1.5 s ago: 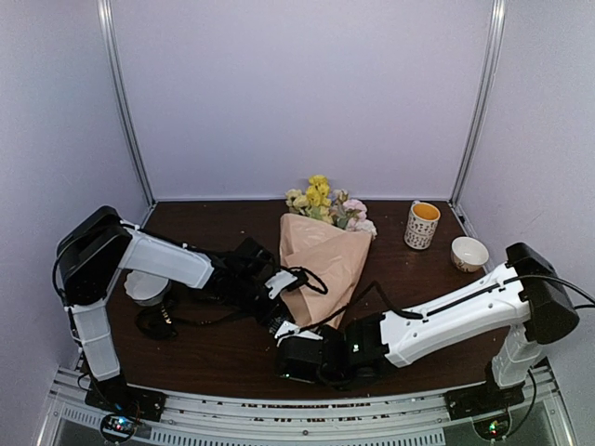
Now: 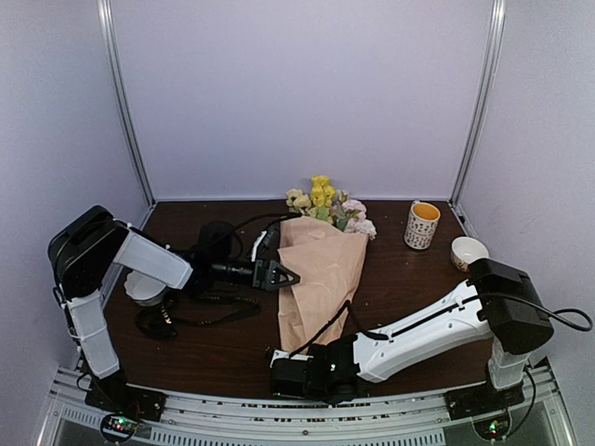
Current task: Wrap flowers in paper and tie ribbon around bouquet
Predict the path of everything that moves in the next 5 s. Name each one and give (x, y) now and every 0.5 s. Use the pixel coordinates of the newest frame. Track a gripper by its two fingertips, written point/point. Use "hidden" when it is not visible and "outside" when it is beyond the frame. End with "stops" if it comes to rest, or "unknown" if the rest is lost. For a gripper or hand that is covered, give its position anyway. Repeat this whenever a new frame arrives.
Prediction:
robot's left gripper: (292, 279)/(299, 280) (304, 276)/(304, 276) (292, 290)/(292, 290) (291, 291)/(291, 291) (290, 290)/(290, 291) (290, 291)/(290, 291) (290, 292)/(290, 292) (290, 292)/(290, 292) (282, 273)/(291, 277) (272, 296)/(279, 296) (282, 302)/(284, 302)
robot's right gripper: (314, 363)/(314, 363) (314, 363)/(314, 362) (320, 369)/(328, 350) (334, 318)/(359, 302) (291, 353)/(304, 340) (293, 360)/(308, 344) (293, 350)/(311, 336) (303, 350)/(306, 348) (307, 348)/(307, 348) (307, 347)/(307, 347) (303, 335)/(303, 335)

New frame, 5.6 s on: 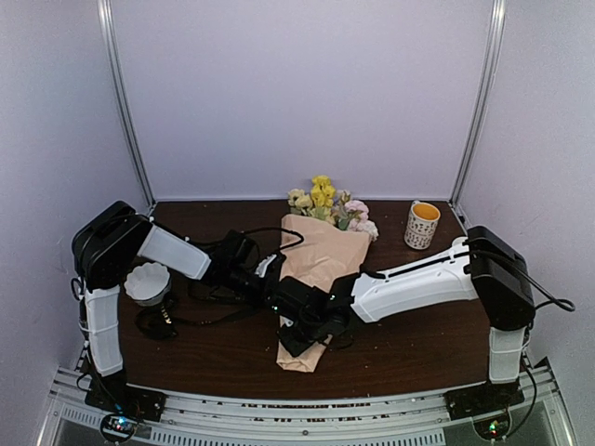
robot's left gripper: (289, 304)/(291, 304) (275, 292)/(283, 291) (270, 284)/(279, 283) (272, 272)/(283, 270) (286, 281)/(287, 281) (284, 290)/(284, 290) stops
robot's right gripper: (288, 339)/(288, 339) (287, 342)/(287, 341) (287, 342)/(287, 341) (286, 341)/(286, 341) (286, 341)/(286, 341) (284, 354)/(292, 345) (282, 336)/(284, 333) (288, 379)/(289, 377) (309, 332)/(311, 331) (305, 370)/(306, 368) (346, 318)/(356, 315)

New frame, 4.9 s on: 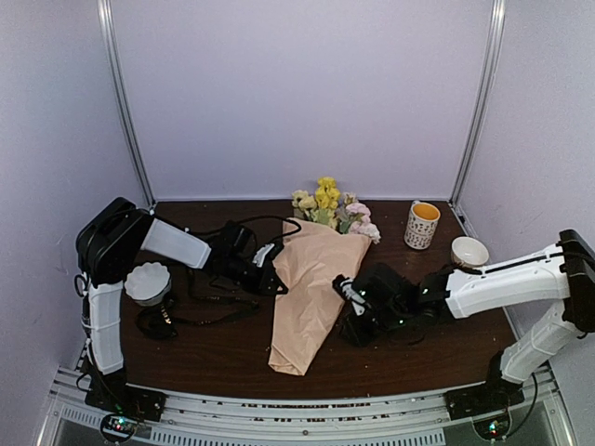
robot's left gripper: (285, 292)/(285, 292) (285, 292)/(285, 292) (285, 292)/(285, 292) (278, 287)/(285, 287) (244, 268)/(255, 271) (223, 308)/(238, 314) (200, 283)/(216, 285) (190, 274)/(209, 274) (188, 282)/(208, 282) (185, 272)/(202, 271) (223, 277)/(223, 277)
robot's right gripper: (338, 334)/(347, 329) (334, 305)/(352, 314) (324, 301)/(329, 307) (327, 306)/(327, 306) stops

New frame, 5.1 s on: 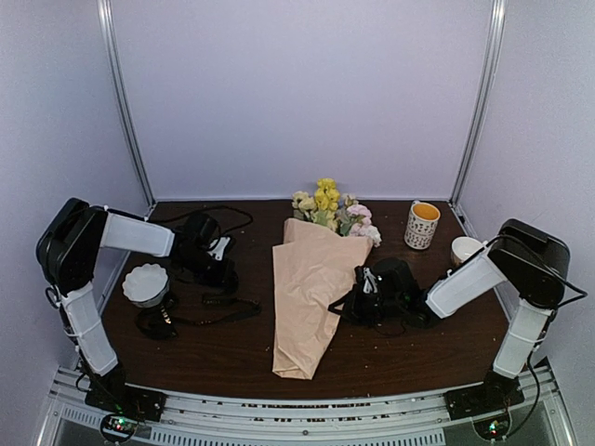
black ribbon: (193, 309) (196, 305) (196, 305) (196, 305) (196, 305) (197, 304) (199, 304) (218, 321) (224, 344) (221, 354) (231, 348)
robot's left gripper: (234, 284)/(235, 284) (233, 239)/(233, 239) (208, 270)/(225, 275) (228, 262)/(247, 263) (230, 275)/(246, 277) (238, 272)/(240, 272) (238, 276)/(238, 276) (279, 323)/(279, 323) (296, 402)/(296, 403) (240, 415)/(240, 415) (340, 377)/(340, 377)
robot's right gripper: (330, 309)/(330, 309) (330, 309)/(330, 309) (331, 310)/(331, 310) (332, 311)/(332, 311) (332, 311)/(332, 311) (332, 311)/(332, 311) (333, 311)/(333, 311) (330, 308)/(330, 308) (328, 307)/(328, 307) (327, 304)/(327, 304) (321, 297)/(321, 297)

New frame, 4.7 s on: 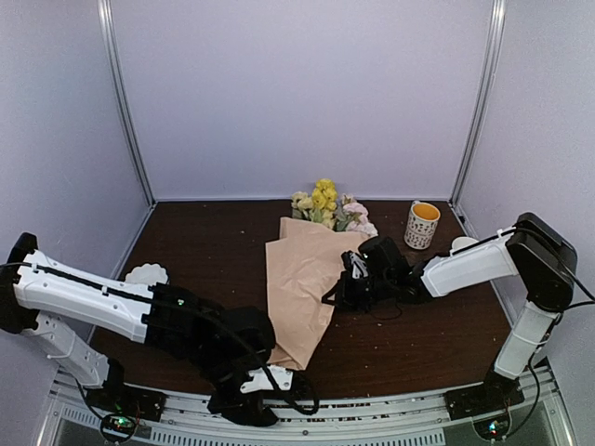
black ribbon: (221, 355) (240, 342) (252, 334) (251, 334) (252, 335) stops
robot's left gripper: (261, 420)/(261, 420) (368, 361)/(368, 362) (371, 292)/(372, 313) (348, 313)/(344, 356) (350, 312)/(346, 357) (294, 277)/(300, 287) (259, 303)/(280, 306) (280, 305)/(290, 305) (284, 309)/(285, 309) stops
robot's right gripper: (324, 300)/(324, 300) (319, 292)/(319, 292) (319, 296)/(319, 296) (321, 304)/(321, 304) (321, 305)/(321, 305) (322, 306)/(322, 306) (321, 306)/(321, 306) (320, 305)/(320, 305) (322, 307)/(329, 309) (340, 317)/(353, 314) (342, 368)/(352, 362)

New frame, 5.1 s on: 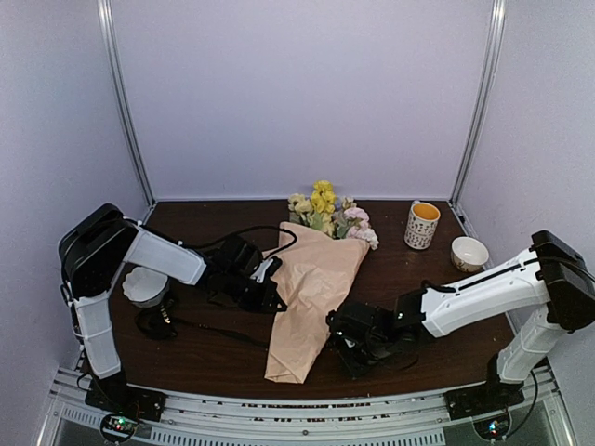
black ribbon: (255, 337) (264, 322) (274, 306) (269, 304) (266, 310) (266, 312) (266, 312) (266, 312) (265, 308) (264, 305) (278, 299)
robot's left gripper: (285, 310)/(285, 310) (284, 309)/(285, 309) (284, 309)/(285, 309) (284, 310)/(285, 310) (283, 308)/(289, 308) (256, 281)/(276, 287) (163, 296)/(186, 295) (130, 329)/(150, 316) (145, 328)/(146, 328) (173, 282)/(173, 282) (297, 215)/(297, 215)
robot's right gripper: (347, 363)/(347, 363) (391, 255)/(391, 255) (393, 157)/(393, 157) (299, 216)/(299, 216) (302, 278)/(302, 278) (304, 284)/(304, 284) (305, 286)/(305, 286) (304, 287)/(304, 287) (304, 288)/(304, 288) (305, 288)/(305, 288) (303, 281)/(305, 282)

